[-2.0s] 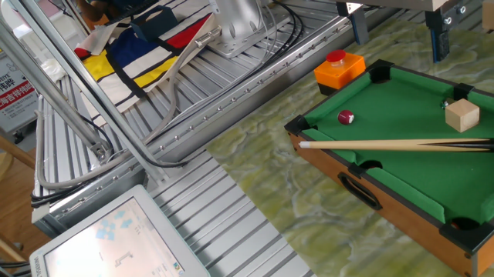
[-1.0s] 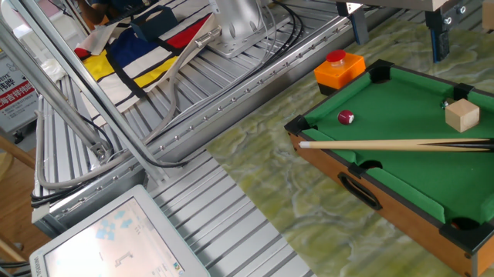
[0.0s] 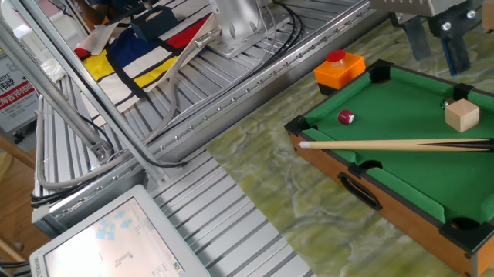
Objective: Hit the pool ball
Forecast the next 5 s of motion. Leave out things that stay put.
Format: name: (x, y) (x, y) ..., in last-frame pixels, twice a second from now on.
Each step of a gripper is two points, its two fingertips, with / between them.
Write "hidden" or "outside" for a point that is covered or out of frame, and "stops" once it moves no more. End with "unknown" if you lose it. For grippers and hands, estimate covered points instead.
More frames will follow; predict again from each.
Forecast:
robot gripper: (422, 58)/(459, 73) (420, 56)/(437, 65) (402, 57)/(411, 58) (396, 60)/(404, 61) (398, 60)/(407, 61) (395, 57)/(405, 58) (395, 55)/(405, 55) (402, 51)/(412, 51) (409, 48)/(419, 47) (395, 76)/(404, 76) (391, 103)/(401, 102)

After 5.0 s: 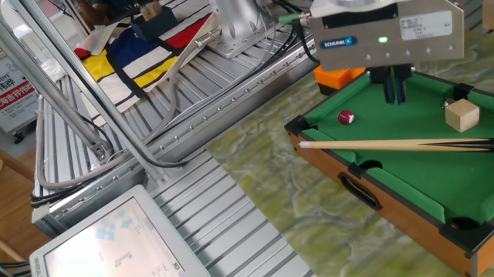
robot gripper: (391, 103)/(401, 102) (400, 108)/(410, 107) (413, 126)/(423, 125) (425, 146)/(435, 144) (435, 152)/(445, 148) (419, 143)/(428, 140) (417, 140)/(425, 137) (416, 138)/(423, 134) (414, 137)/(421, 134) (412, 137)/(419, 134) (414, 141)/(421, 137)

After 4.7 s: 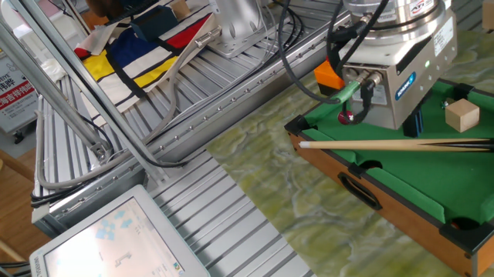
robot gripper: (411, 137)/(418, 134) (416, 143)/(422, 139) (420, 149)/(426, 145) (424, 154)/(430, 149) (427, 157)/(432, 153) (430, 161)/(435, 156) (429, 158)/(434, 153) (429, 156)/(433, 151) (429, 154)/(432, 148) (429, 153)/(431, 145) (436, 156)/(437, 135)

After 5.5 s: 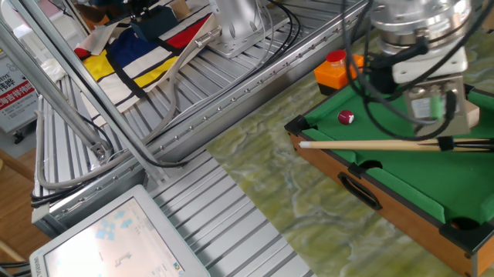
wooden pool cue with black handle: (429, 145) (429, 145) (429, 145) (429, 145) (429, 145) (429, 144) (429, 144) (429, 144) (430, 143) (433, 138) (436, 132)
robot gripper: (446, 150)/(445, 125) (458, 146)/(455, 121) (465, 146)/(461, 121) (465, 163)/(462, 136) (466, 167)/(462, 140) (460, 164)/(457, 142) (452, 160)/(450, 143) (446, 157)/(444, 144) (449, 157)/(447, 145) (450, 150)/(448, 138) (452, 145)/(451, 133)

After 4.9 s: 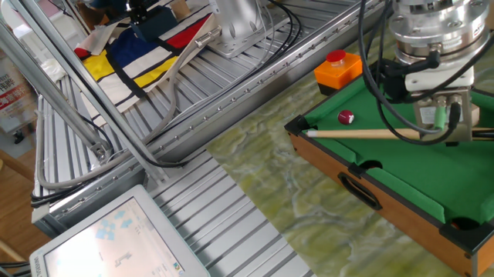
wooden pool cue with black handle: (435, 134) (438, 125) (442, 116) (427, 114) (405, 115) (371, 123) (350, 108) (338, 94) (329, 95) (327, 100) (326, 110)
robot gripper: (452, 146)/(450, 135) (455, 138)/(454, 126) (459, 129)/(458, 118) (437, 127)/(440, 117) (406, 127)/(415, 118) (365, 135)/(380, 126) (342, 118)/(359, 113) (331, 105)/(348, 101) (321, 106)/(338, 104) (319, 112)/(337, 109) (317, 122)/(336, 119)

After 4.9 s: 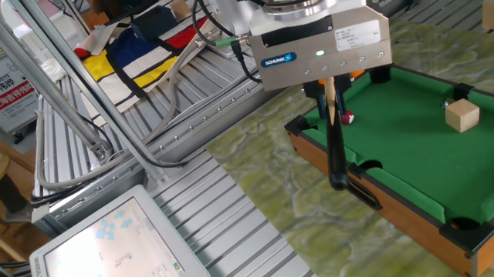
wooden pool cue with black handle: (332, 106) (301, 129) (276, 150) (272, 150) (264, 168) (260, 183) (260, 182) (261, 188) (258, 197) (249, 210) (247, 215)
robot gripper: (323, 119)/(342, 116) (293, 136)/(311, 134) (270, 155)/(286, 156) (263, 156)/(279, 158) (257, 173)/(273, 176) (253, 187)/(269, 190) (253, 186)/(269, 190) (254, 191)/(270, 195) (250, 201)/(267, 205) (240, 215)/(256, 219) (239, 220)/(253, 225)

